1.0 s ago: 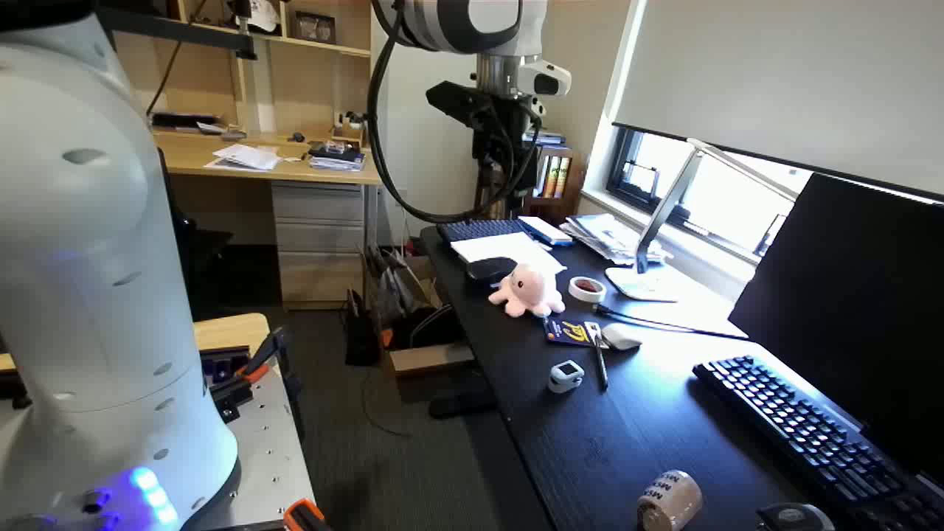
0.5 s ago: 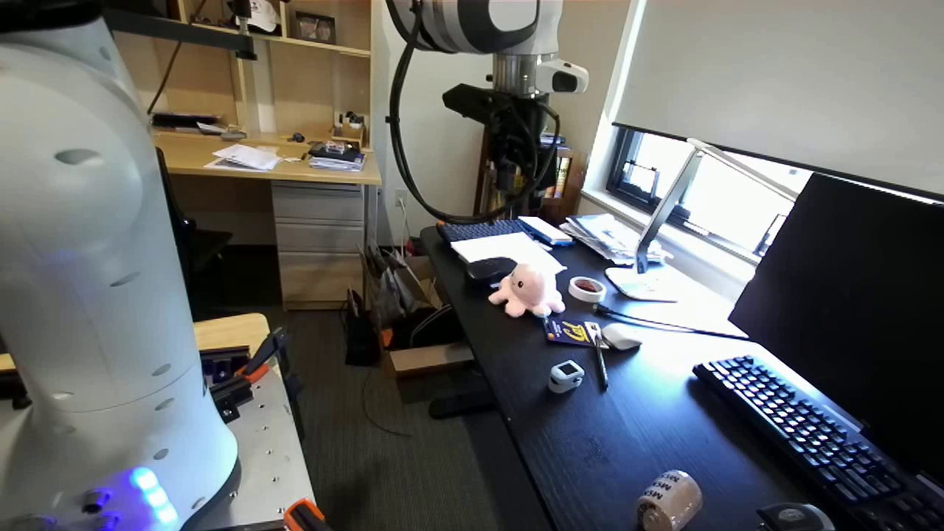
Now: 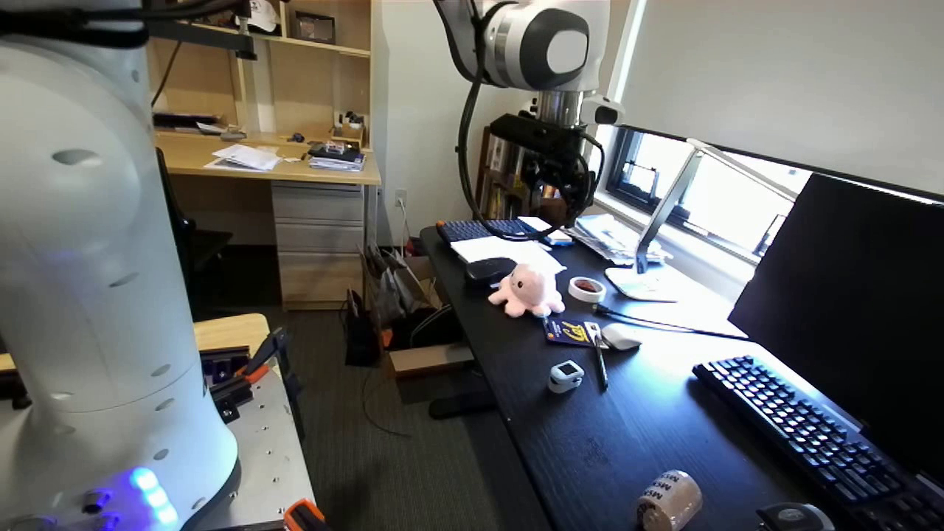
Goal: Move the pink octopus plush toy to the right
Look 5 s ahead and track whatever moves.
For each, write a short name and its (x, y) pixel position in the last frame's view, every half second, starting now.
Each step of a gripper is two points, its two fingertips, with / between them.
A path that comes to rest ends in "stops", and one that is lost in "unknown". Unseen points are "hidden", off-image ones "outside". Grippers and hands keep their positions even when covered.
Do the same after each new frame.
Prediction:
pink octopus plush toy: (527, 291) (527, 291) (527, 291) (527, 291) (527, 291) (529, 291) (531, 291) (555, 283) (588, 273) (635, 290) (684, 312)
gripper: (568, 226)/(536, 208) (543, 243)/(511, 227) (541, 248)/(507, 234) (546, 266)/(515, 251) (546, 278)/(516, 264) (545, 285)/(522, 274) (538, 282)/(529, 277) (548, 260)/(545, 259) (591, 248)/(588, 247) (662, 272)/(659, 269) (671, 276)/(668, 274)

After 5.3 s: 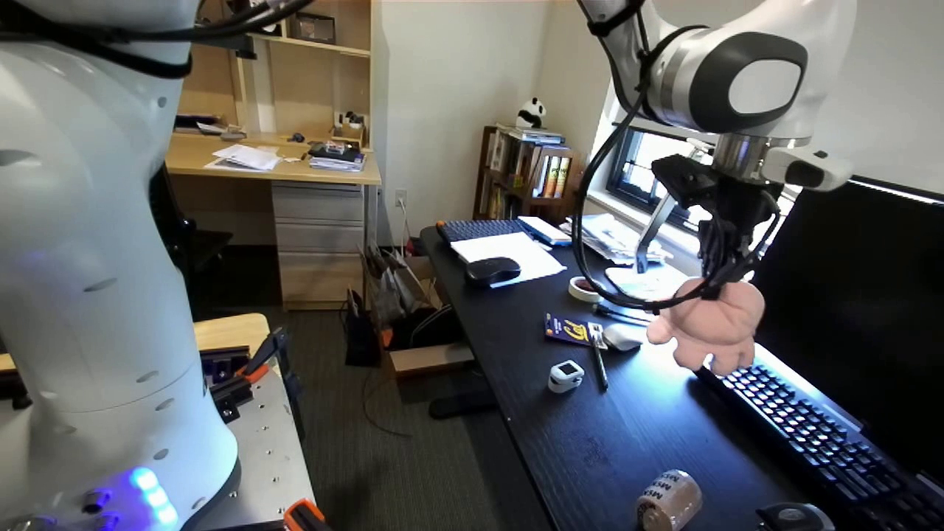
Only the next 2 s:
pink octopus plush toy: (710, 323) (703, 383) (701, 407) (705, 404) (692, 409)
gripper: (707, 299)/(705, 296) (702, 360)/(701, 357) (702, 382)/(702, 380) (714, 378)/(713, 366) (737, 346)/(732, 320)

